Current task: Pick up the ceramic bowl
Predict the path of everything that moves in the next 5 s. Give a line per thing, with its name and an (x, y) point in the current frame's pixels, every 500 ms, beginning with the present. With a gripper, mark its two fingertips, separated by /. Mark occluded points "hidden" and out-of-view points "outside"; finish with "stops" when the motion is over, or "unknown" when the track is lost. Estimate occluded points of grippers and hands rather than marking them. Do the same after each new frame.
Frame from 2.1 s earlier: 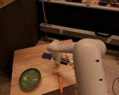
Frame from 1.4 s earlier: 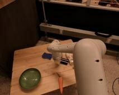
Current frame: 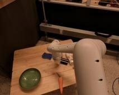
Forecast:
robot's right gripper: (58, 63)/(58, 64) (58, 63)/(58, 64) (58, 63)/(58, 64) (58, 63)/(58, 64) (58, 63)/(58, 64) (56, 62)/(55, 63) (54, 57)/(53, 58) (54, 56)/(52, 58) (54, 56)/(52, 58) (54, 56)/(52, 57) (53, 56)/(52, 56)

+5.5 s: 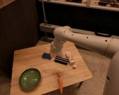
robot's right gripper: (55, 56)/(47, 58) (55, 56)/(43, 59) (52, 57)/(40, 59) (45, 59)/(33, 62) (42, 62)/(30, 66) (40, 67)/(29, 70) (37, 70)/(31, 72) (37, 70)/(30, 73) (39, 69)/(32, 71) (42, 69)/(35, 72) (43, 69)/(37, 71)

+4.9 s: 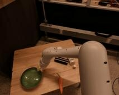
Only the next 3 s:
green ceramic bowl: (31, 78) (31, 78) (32, 78) (30, 78) (27, 80) (28, 79) (31, 72)
robot's right gripper: (43, 69)/(37, 71) (43, 68)/(37, 70) (41, 68)/(35, 71) (39, 70)/(34, 73) (36, 73)/(35, 73) (36, 73)/(35, 73) (40, 66)/(40, 66)

